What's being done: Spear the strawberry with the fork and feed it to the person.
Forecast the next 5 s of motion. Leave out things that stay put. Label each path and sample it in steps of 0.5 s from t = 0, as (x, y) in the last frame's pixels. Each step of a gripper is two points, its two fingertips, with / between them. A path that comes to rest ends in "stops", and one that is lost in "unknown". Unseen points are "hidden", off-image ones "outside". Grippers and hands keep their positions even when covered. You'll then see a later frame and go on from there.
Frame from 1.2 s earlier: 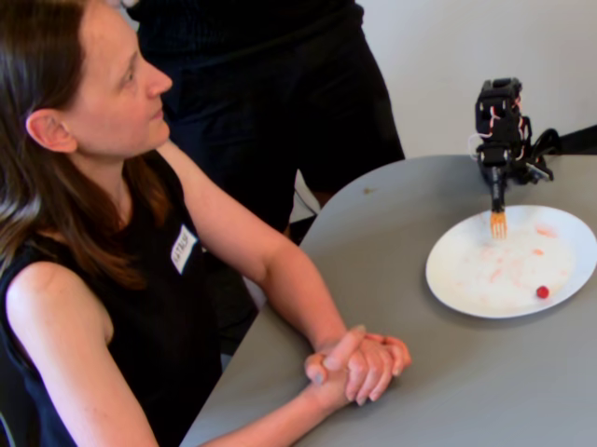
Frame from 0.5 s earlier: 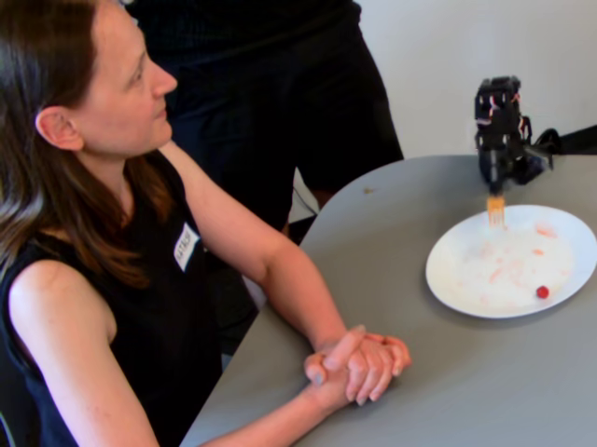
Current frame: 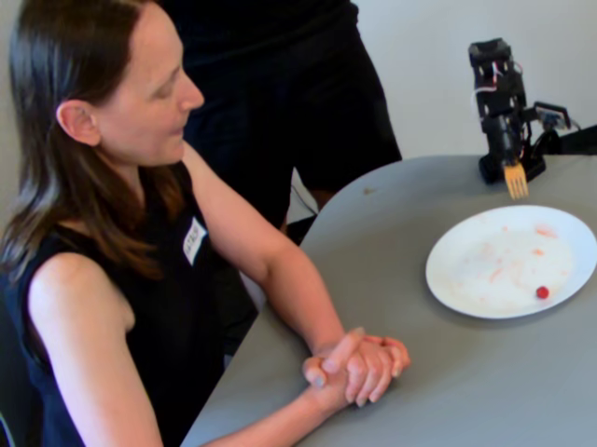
small red strawberry: (542, 292) (542, 292) (542, 292) (541, 293) (541, 293) (522, 275) (434, 186) (346, 96) hidden hidden hidden
wooden fork: (516, 181) (541, 264) (545, 278) (542, 281) (540, 284) (521, 268) (437, 176) (353, 84) hidden hidden hidden
black robot gripper: (507, 166)/(518, 164) (534, 252)/(544, 250) (538, 267)/(548, 265) (536, 271)/(546, 269) (534, 274)/(544, 273) (516, 258)/(526, 258) (438, 166)/(446, 169) (360, 74)/(365, 81) outside outside outside

